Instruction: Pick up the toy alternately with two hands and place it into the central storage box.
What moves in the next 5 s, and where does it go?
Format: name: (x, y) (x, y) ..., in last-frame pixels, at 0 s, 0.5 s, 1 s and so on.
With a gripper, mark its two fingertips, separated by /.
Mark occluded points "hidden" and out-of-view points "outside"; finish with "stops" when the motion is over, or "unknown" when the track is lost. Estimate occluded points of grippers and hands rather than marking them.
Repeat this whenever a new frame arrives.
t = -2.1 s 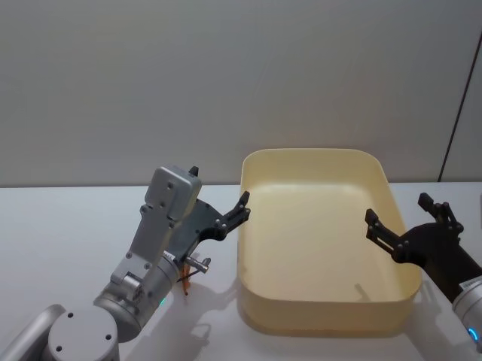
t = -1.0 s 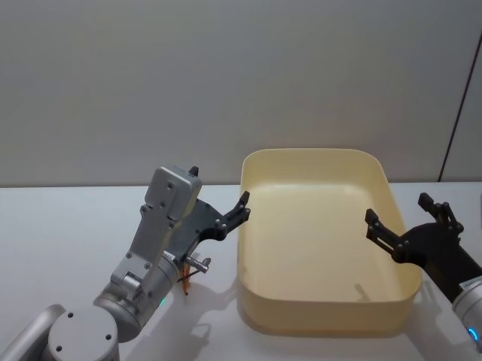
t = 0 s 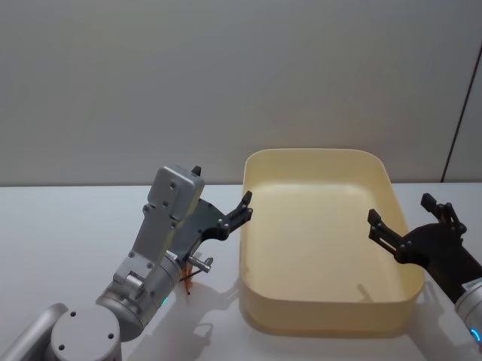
black toy panther: hidden hidden hidden hidden (448, 260) (448, 260) (448, 260) (450, 260) (438, 258) (441, 248) (444, 207)
robot's right gripper: (370, 211)/(420, 195) (370, 211)/(420, 195) (375, 213)/(426, 196) (420, 219)/(476, 206) (450, 242)/outside (440, 249)/outside (425, 252)/(477, 245) (413, 257)/(458, 251) (418, 257)/(442, 254) (430, 251)/(444, 249) (435, 209)/(450, 207)

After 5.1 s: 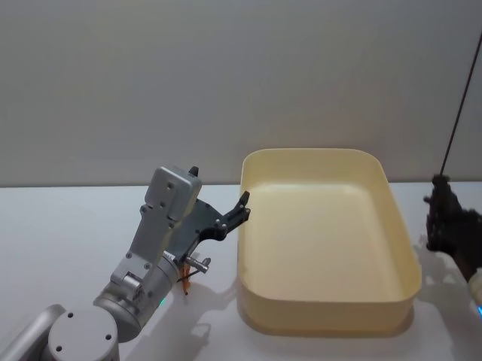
black toy panther: (444, 201) (403, 176) (368, 244) stops
robot's right gripper: (433, 202)/(448, 199) (388, 168)/(402, 165) (342, 164)/(377, 155) (375, 166)/(425, 156) (451, 180)/outside outside outside outside (464, 247)/outside (464, 249)/outside (471, 249)/outside

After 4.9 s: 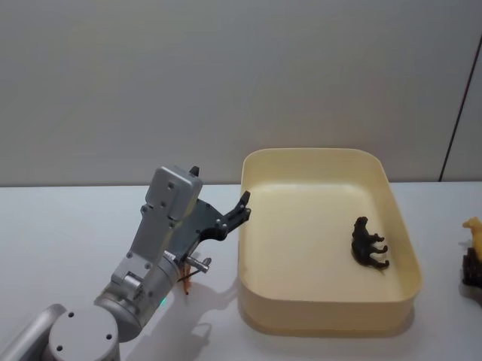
tan toy lioness: (479, 240) (469, 217) (400, 218) (332, 219) (283, 210) (279, 209) stops
robot's left gripper: (193, 171)/(242, 195) (193, 171)/(242, 195) (193, 171)/(242, 195) (193, 171)/(242, 195) (193, 171)/(242, 195) (193, 171)/(242, 195) (190, 174)/(238, 197) (173, 194)/(222, 214) (172, 221)/(218, 236) (162, 240)/(206, 252) (159, 243)/(201, 253)
robot's right gripper: (471, 249)/outside (454, 223)/(471, 223) (402, 177)/(418, 176) (333, 160)/(354, 157) (306, 158)/(346, 151) (346, 154)/(392, 149) (365, 152)/(412, 149) (371, 152)/(418, 148) stops

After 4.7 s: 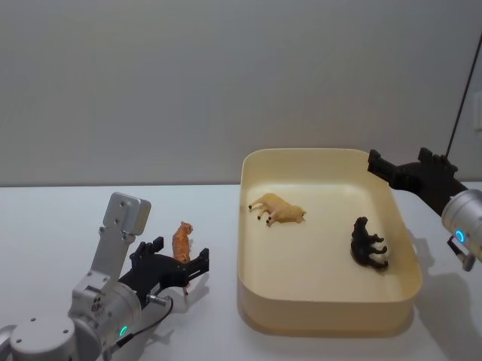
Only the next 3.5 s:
orange toy tiger: (182, 251) (182, 251) (184, 245) (187, 232) (196, 196) (216, 164) (250, 156) (283, 223)
robot's left gripper: (160, 242)/(203, 254) (162, 243)/(199, 252) (171, 246)/(188, 250) (180, 234)/(193, 238) (186, 193)/(199, 198) (206, 164)/(218, 170) (242, 152)/(253, 161) (256, 146)/(276, 162)

